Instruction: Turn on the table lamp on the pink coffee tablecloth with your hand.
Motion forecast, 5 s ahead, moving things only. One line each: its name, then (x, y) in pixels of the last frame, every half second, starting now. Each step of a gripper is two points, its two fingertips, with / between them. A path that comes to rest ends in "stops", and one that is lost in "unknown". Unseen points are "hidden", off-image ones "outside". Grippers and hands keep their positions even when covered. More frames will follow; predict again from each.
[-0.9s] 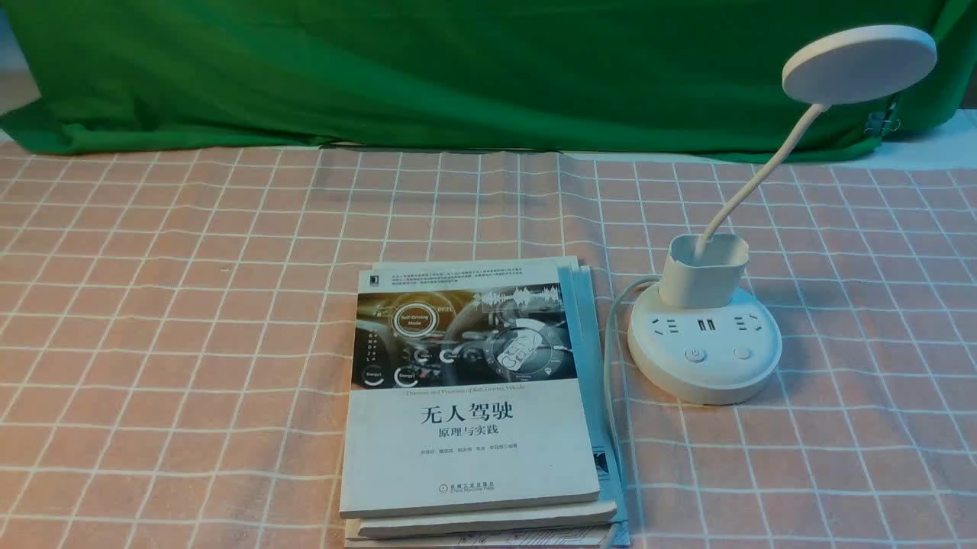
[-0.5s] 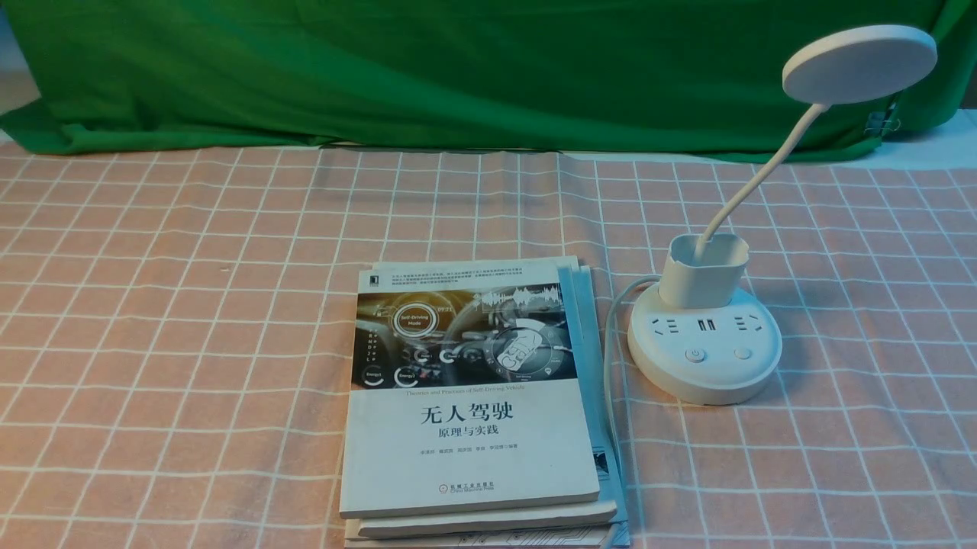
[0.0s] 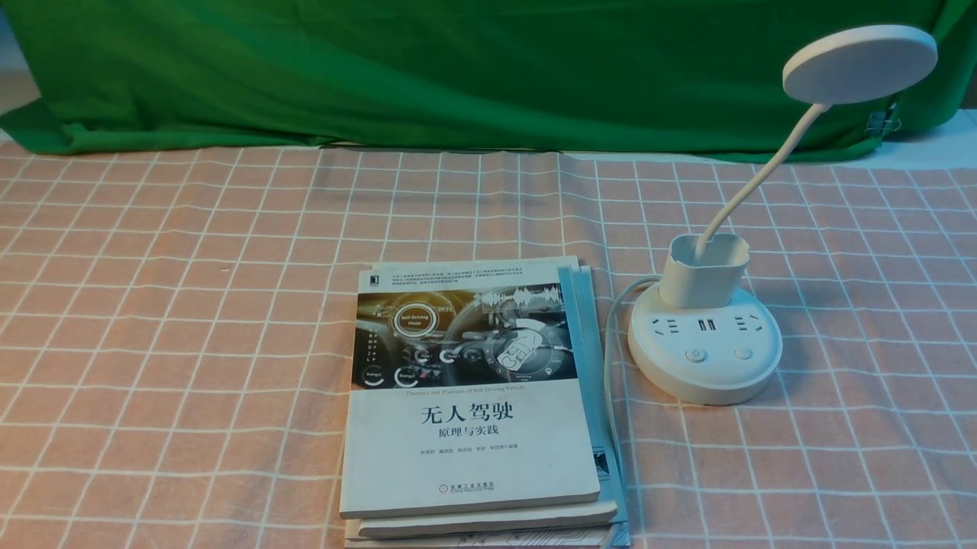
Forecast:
robot's right gripper: outside outside outside outside (796, 348)/(799, 347) (735, 345)/(738, 344) (738, 343)/(741, 342) (736, 346)/(739, 345) (733, 347)/(737, 346) (752, 333)/(755, 331) outside

